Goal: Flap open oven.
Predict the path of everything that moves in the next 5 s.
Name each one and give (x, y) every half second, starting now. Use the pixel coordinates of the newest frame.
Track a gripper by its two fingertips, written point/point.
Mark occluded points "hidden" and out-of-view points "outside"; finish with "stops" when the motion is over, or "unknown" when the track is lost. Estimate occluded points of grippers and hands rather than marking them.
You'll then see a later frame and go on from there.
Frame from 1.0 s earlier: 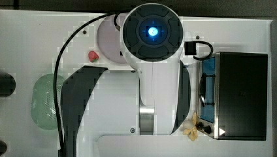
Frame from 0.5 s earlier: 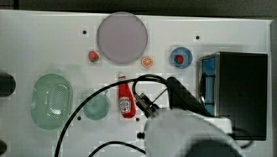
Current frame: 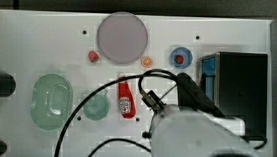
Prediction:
blue oven door with black handle: (207, 90) (207, 90) (207, 90) (207, 90) (207, 90) (207, 90) (207, 90) (207, 90) (207, 90) (195, 89) (186, 89)
gripper: (169, 118)/(158, 105) (163, 116)/(156, 108) (182, 102)/(173, 97) (203, 103)/(195, 100) (211, 97)/(203, 96) (217, 96)/(209, 94) (214, 97)/(207, 95) (214, 96)/(208, 94) (208, 92)/(200, 92) (188, 89)/(182, 89) (172, 91)/(166, 92)

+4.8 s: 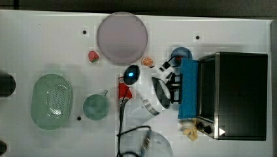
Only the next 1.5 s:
gripper: (176, 88)/(171, 89) (169, 93)/(164, 94) (169, 91)/(164, 92) (163, 82)/(157, 80)

